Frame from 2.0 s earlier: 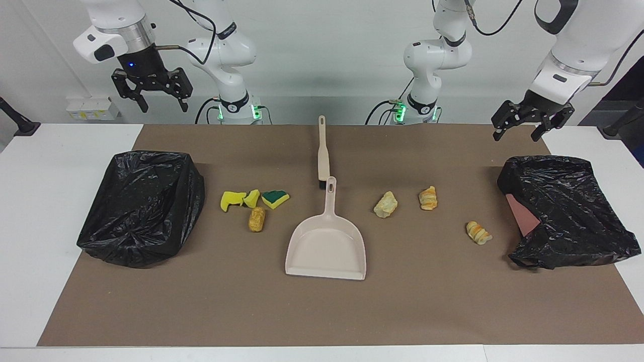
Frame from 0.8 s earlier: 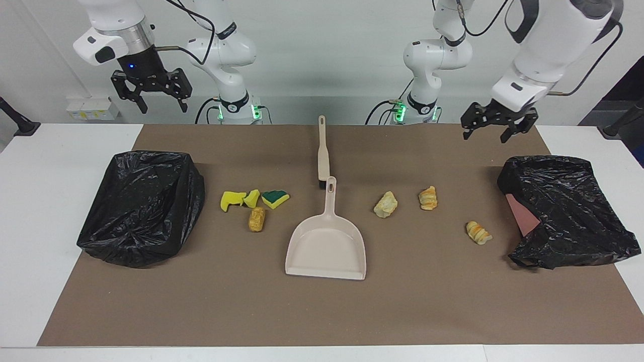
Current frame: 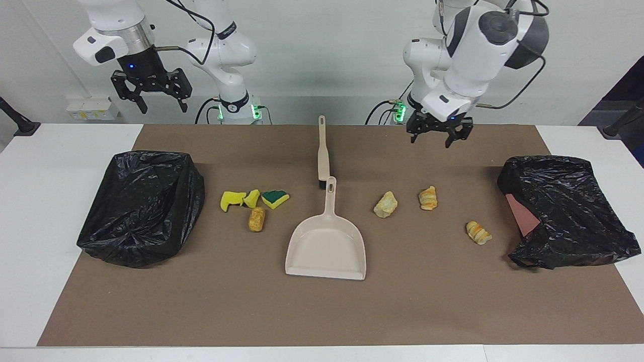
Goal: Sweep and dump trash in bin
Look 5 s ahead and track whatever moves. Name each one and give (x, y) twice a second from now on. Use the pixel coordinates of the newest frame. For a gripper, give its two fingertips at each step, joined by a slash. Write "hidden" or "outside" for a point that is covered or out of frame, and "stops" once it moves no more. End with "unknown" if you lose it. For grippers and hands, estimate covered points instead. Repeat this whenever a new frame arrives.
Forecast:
beige hand brush: (323, 154) (323, 154) (323, 154) (321, 155) (319, 158) (333, 162) (380, 182) (428, 204) (472, 210) (495, 213) (491, 214)
robot's left gripper: (391, 138)/(421, 144) (345, 139)/(371, 144) (318, 138)/(342, 143) (309, 135)/(332, 140) (318, 141)/(324, 142) (339, 143)/(346, 143) (368, 158)/(375, 157) (420, 180)/(428, 180) (469, 192)/(476, 192) (487, 195)/(495, 196) (480, 196)/(488, 197)
robot's right gripper: (146, 111)/(183, 110) (146, 111)/(183, 110) (146, 111)/(183, 110) (146, 111)/(183, 110) (146, 111)/(183, 110) (146, 111)/(183, 110) (185, 124)/(221, 123) (266, 162)/(297, 162) (310, 190)/(338, 191) (314, 195)/(341, 196) (324, 199)/(333, 199)

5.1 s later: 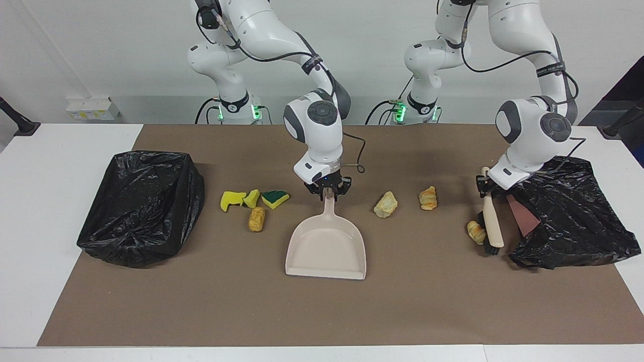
beige hand brush: (490, 214) (466, 205) (441, 196) (443, 197) (443, 197) (412, 193) (379, 183) (391, 179) (426, 174) (409, 171) (363, 169)
beige dustpan: (326, 239) (342, 229) (331, 198) (332, 194) (341, 189) stops
pale bread chunk: (385, 205) (385, 205) (385, 205) (385, 205) (385, 205) (379, 205) (349, 202) (342, 201) stops
small golden croissant: (428, 198) (425, 197) (420, 193) (420, 193) (416, 192) (404, 187) (402, 185) (401, 185) (401, 185) (391, 184) (341, 181)
small striped croissant: (477, 233) (455, 222) (428, 211) (427, 212) (422, 211) (397, 206) (365, 199) (357, 197) stops
robot's left gripper: (479, 195)/(486, 196) (461, 185)/(468, 186) (436, 175)/(443, 176) (446, 175)/(454, 175) (434, 178)/(441, 179) (389, 170)/(395, 172) (368, 160)/(375, 161) (409, 158)/(416, 157) (409, 155)/(415, 154) (366, 153)/(372, 153) (354, 149)/(360, 149)
robot's right gripper: (324, 199)/(333, 199) (312, 194)/(320, 190) (288, 184)/(291, 177) (294, 184)/(295, 176) (302, 184)/(303, 177) stops

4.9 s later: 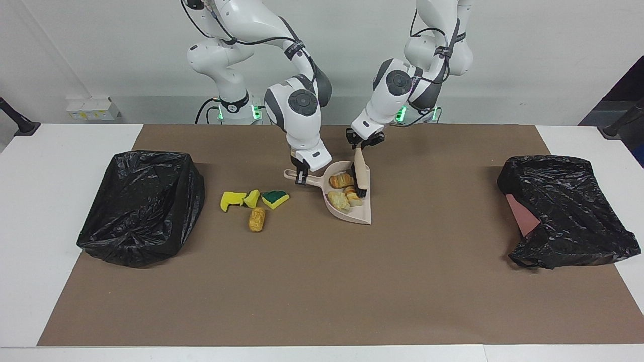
beige hand brush: (360, 168) (377, 172) (375, 169) (355, 158) (352, 156) stops
beige dustpan: (341, 189) (338, 190) (300, 187) (192, 178) (154, 173) (116, 169) (117, 164) (178, 168) (212, 174) (229, 179) (246, 185)
pale bread chunk: (338, 200) (335, 200) (295, 197) (177, 188) (152, 186) (148, 190) (133, 200) stops
small golden croissant: (341, 181) (339, 180) (303, 177) (200, 167) (172, 164) (159, 165) stops
small striped croissant: (353, 196) (350, 196) (312, 194) (201, 186) (175, 183) (168, 182) stops
robot's left gripper: (353, 149)/(359, 149) (372, 154)/(378, 153) (363, 148)/(369, 147) (345, 141)/(351, 140) (340, 144)/(355, 143) (366, 164)/(390, 162) (413, 185)/(439, 184) (458, 170)/(488, 172) (473, 143)/(507, 145) (476, 139)/(510, 141) (477, 139)/(511, 141)
robot's right gripper: (302, 184)/(303, 177) (290, 179)/(292, 172) (232, 165)/(237, 158) (133, 155)/(141, 147) (60, 135)/(68, 128) (46, 141)/(51, 132) (38, 125)/(43, 116) (118, 115)/(128, 110) (201, 134)/(211, 131) (201, 134)/(211, 131) (219, 139)/(230, 137)

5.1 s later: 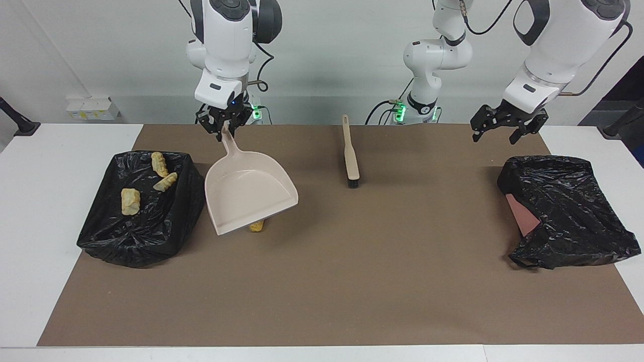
beige hand brush: (349, 154) (349, 154) (349, 154) (349, 154) (349, 154) (349, 154) (349, 154) (348, 155) (345, 158) (314, 161) (284, 170)
beige dustpan: (249, 186) (271, 227) (315, 235) (354, 245) (368, 251) stops
robot's left gripper: (477, 139)/(511, 141) (478, 140)/(512, 141) (478, 140)/(512, 141) (478, 140)/(512, 141) (478, 140)/(512, 141) (478, 140)/(512, 141) (478, 140)/(512, 141) (478, 140)/(512, 141) (475, 142)/(510, 144) (439, 175)/(472, 180) (381, 201)/(412, 205)
robot's right gripper: (219, 139)/(230, 137) (241, 179)/(251, 175) (306, 188)/(316, 187) (353, 208)/(363, 207) (342, 199)/(369, 197) (337, 153)/(364, 149) (332, 140)/(355, 137) (336, 134)/(351, 132) (340, 136)/(346, 135) (305, 137)/(313, 137) (248, 154)/(256, 155)

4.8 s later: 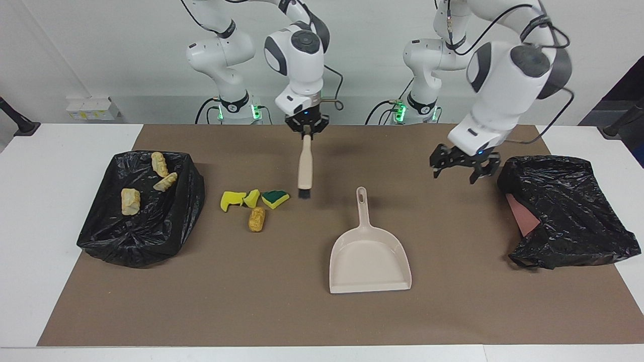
beige hand brush: (305, 163) (234, 186) (231, 195) (251, 193) (231, 182) (235, 180) (250, 180) (267, 179) (252, 184) (258, 208) (303, 199)
beige dustpan: (369, 251) (369, 251) (369, 251) (364, 252) (371, 252) (400, 245) (418, 227) (397, 200) (385, 191) stops
curved yellow sponge piece: (232, 199) (232, 199) (241, 192) (262, 186) (261, 188) (261, 188) (269, 187) (283, 185) (282, 185) (282, 185) (296, 182)
small yellow sponge piece: (252, 198) (252, 198) (254, 198) (272, 190) (273, 190) (273, 190) (280, 189) (293, 187) (293, 187) (293, 187) (304, 178)
green and yellow sponge: (275, 199) (275, 199) (275, 199) (285, 199) (286, 199) (286, 199) (291, 199) (301, 198) (301, 198) (302, 198) (324, 190)
golden brown bread roll: (257, 219) (257, 219) (257, 219) (266, 217) (266, 217) (266, 217) (269, 218) (273, 219) (273, 219) (275, 218) (318, 207)
robot's left gripper: (397, 196)/(428, 200) (359, 206)/(388, 209) (349, 208)/(376, 210) (358, 210)/(367, 210) (368, 208)/(377, 209) (428, 194)/(438, 198) (462, 185)/(469, 193) (436, 177)/(439, 185) (420, 173)/(422, 181) stops
robot's right gripper: (266, 150)/(274, 152) (210, 160)/(218, 161) (219, 166)/(226, 165) (243, 163)/(250, 163) (229, 150)/(237, 151) (231, 150)/(238, 150) (254, 152)/(261, 151) (264, 150)/(271, 150) (233, 162)/(241, 162) (244, 177)/(252, 176) (292, 168)/(299, 166)

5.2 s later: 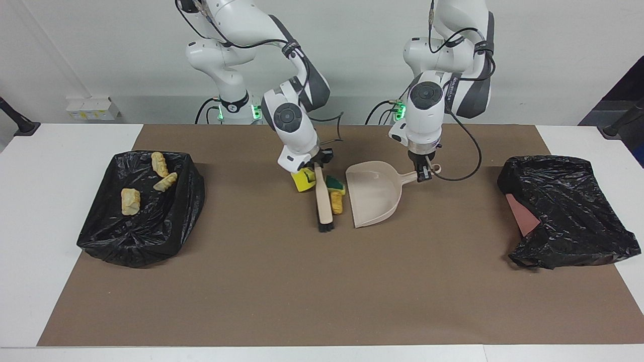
beige hand brush: (322, 195) (347, 190) (295, 177) (276, 166) (310, 171) (340, 178) (349, 180) (340, 180) (320, 165) (320, 158) (329, 161)
beige dustpan: (380, 191) (380, 191) (380, 191) (380, 191) (380, 191) (380, 191) (381, 192) (384, 196) (393, 194) (401, 193) (424, 191)
curved yellow sponge piece: (302, 181) (301, 181) (301, 181) (301, 181) (326, 183) (356, 186) (365, 187) (362, 189) (373, 187) (380, 186) (401, 182)
small yellow sponge piece: (309, 175) (308, 175) (308, 175) (308, 175) (332, 176) (361, 178) (370, 179) (369, 181) (381, 179) (389, 178) (411, 173)
green and yellow sponge: (334, 186) (355, 180) (353, 180) (352, 180) (357, 181) (377, 185) (385, 187) (388, 190) (397, 190) (404, 189) (427, 185)
golden brown bread roll: (336, 202) (380, 202) (376, 196) (359, 189) (360, 191) (368, 198) (372, 201) (375, 204) (386, 203) (394, 203) (419, 201)
robot's left gripper: (418, 173)/(420, 181) (418, 173)/(420, 181) (418, 173)/(421, 181) (418, 173)/(421, 181) (418, 173)/(421, 181) (418, 173)/(421, 181) (419, 174)/(422, 182) (424, 181)/(427, 189) (436, 184)/(440, 192) (458, 178)/(462, 187) (494, 173)/(500, 182)
robot's right gripper: (311, 167)/(318, 166) (341, 160)/(348, 158) (280, 142)/(288, 143) (272, 137)/(279, 138) (309, 145)/(316, 145) (345, 156)/(352, 155) (336, 157)/(343, 156) (328, 155)/(334, 154) (317, 135)/(324, 135) (325, 137)/(332, 137) (321, 137)/(332, 137)

